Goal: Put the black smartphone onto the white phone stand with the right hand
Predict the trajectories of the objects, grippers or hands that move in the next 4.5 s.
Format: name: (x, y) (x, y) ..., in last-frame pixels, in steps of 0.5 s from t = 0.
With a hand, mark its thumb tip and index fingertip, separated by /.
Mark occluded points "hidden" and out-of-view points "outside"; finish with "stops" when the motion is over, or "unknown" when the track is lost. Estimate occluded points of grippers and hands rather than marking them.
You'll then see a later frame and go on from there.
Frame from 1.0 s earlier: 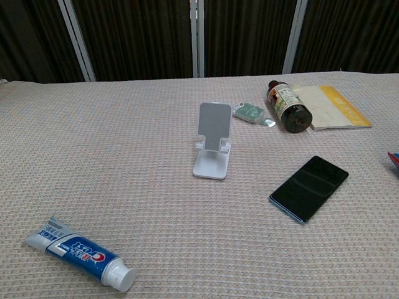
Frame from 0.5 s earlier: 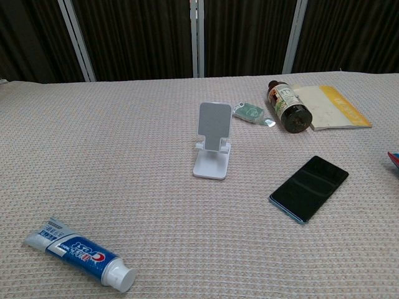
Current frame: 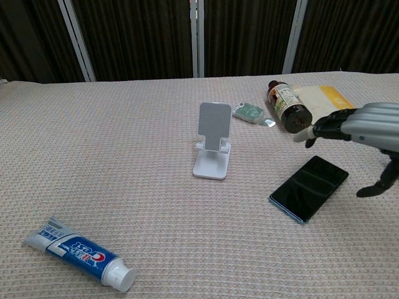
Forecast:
black smartphone: (309, 189) (309, 189) (310, 189) (308, 171) (278, 120) (225, 71) (218, 82) (220, 97) (220, 103) (210, 105)
right robot hand: (358, 194)/(295, 138) (325, 212)/(264, 173) (326, 206)/(281, 174) (324, 188)/(280, 162) (294, 139)/(248, 120) (239, 97)/(193, 88) (232, 107)/(187, 105) (235, 122)/(191, 122) (235, 130)/(191, 130) (234, 133)/(181, 127)

